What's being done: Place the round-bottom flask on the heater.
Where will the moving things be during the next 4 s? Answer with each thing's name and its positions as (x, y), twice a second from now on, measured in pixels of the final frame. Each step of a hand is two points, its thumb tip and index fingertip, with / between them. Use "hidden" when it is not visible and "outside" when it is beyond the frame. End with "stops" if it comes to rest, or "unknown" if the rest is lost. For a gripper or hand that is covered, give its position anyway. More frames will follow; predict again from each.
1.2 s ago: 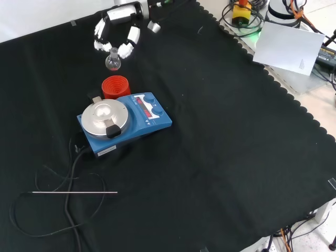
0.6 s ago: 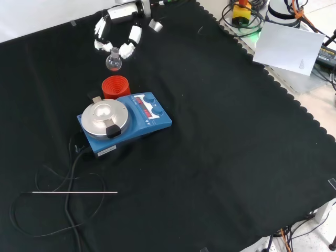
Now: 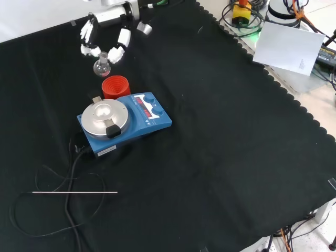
glass round-bottom flask: (102, 66) (101, 83) (107, 93) (106, 103) (105, 107) (104, 106) stops
white five-fingered robot hand: (111, 59)/(100, 53) (110, 75)/(98, 71) (116, 84)/(104, 81) (116, 95)/(104, 93) (116, 98)/(104, 96) (114, 97)/(103, 95) (115, 97)/(104, 95) (110, 95)/(98, 93) (106, 89)/(87, 89)

